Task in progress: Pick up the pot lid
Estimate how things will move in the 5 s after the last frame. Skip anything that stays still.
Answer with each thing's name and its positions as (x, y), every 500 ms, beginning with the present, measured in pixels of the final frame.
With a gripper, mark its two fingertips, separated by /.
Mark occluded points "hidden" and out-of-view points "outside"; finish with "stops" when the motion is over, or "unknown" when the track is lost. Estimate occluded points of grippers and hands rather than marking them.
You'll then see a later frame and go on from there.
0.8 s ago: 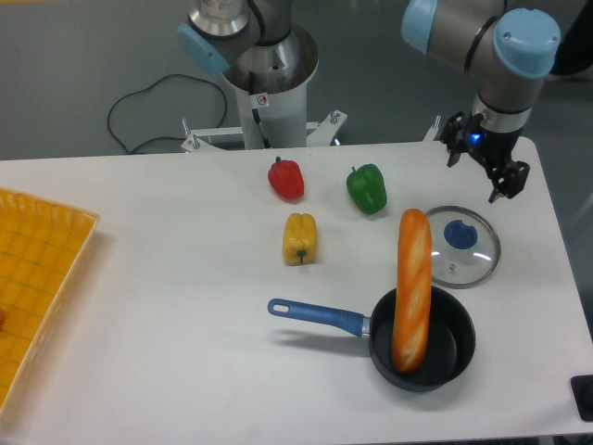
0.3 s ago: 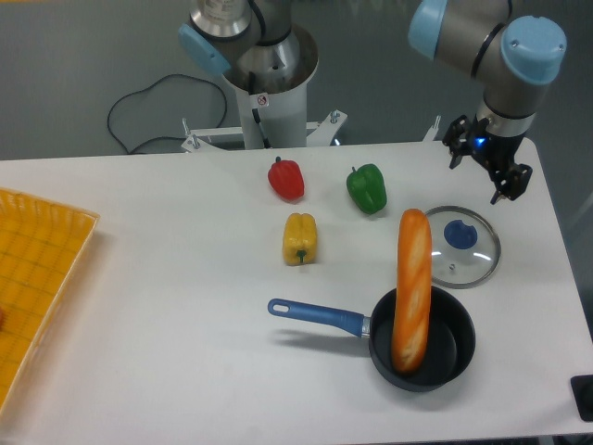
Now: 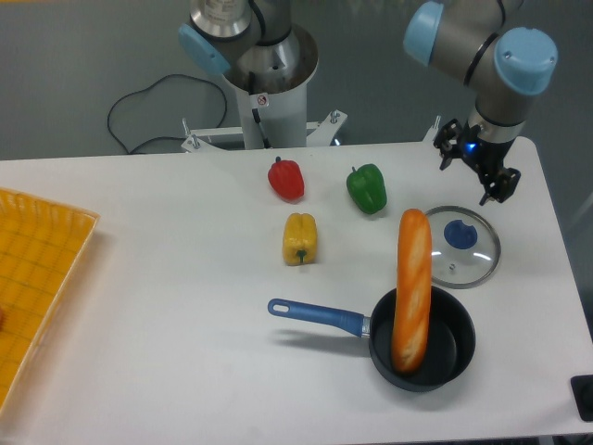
glass pot lid with blue knob: (461, 247) (461, 247) (461, 247) (461, 247) (461, 247) (461, 247) (461, 247) (461, 247) (462, 247) (467, 242) (472, 223)
gripper: (482, 202)/(445, 169) (472, 212)/(438, 179) (485, 229)/(444, 203) (486, 239)/(444, 214) (490, 246)/(449, 221) (484, 250)/(443, 225) (481, 249)/(442, 225) (477, 248)/(444, 228) (472, 247)/(446, 231) (476, 243)/(452, 229) (488, 223)/(463, 208)

